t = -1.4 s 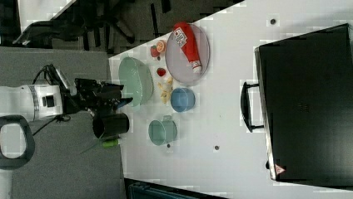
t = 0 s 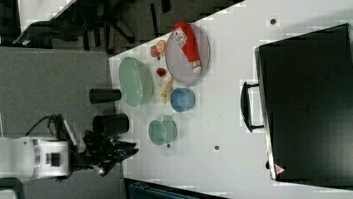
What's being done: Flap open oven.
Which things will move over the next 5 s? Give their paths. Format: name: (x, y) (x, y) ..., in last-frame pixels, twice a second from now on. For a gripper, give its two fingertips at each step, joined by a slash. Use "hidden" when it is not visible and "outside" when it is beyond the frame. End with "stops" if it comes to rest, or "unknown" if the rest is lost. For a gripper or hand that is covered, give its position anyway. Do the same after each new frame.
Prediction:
oven door with black handle: (258, 108) (258, 108) (258, 108) (258, 108) (258, 108) (257, 108) (254, 106) (250, 105) stops
robot gripper: (138, 150)/(136, 145) (178, 134)/(174, 130) (222, 113)/(222, 110) (235, 111)/(236, 109) (248, 109)/(249, 107) (260, 107)/(262, 105) (250, 108)/(251, 107) (239, 109)/(240, 108) (236, 110)/(237, 109) (232, 108)/(233, 107) (207, 99)/(207, 97)

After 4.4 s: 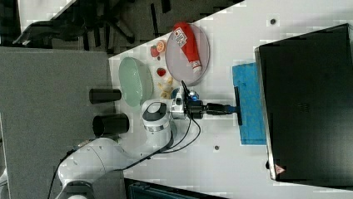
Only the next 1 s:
robot gripper: (237, 110)/(238, 109) (212, 101)/(212, 99) (188, 93)/(186, 90)

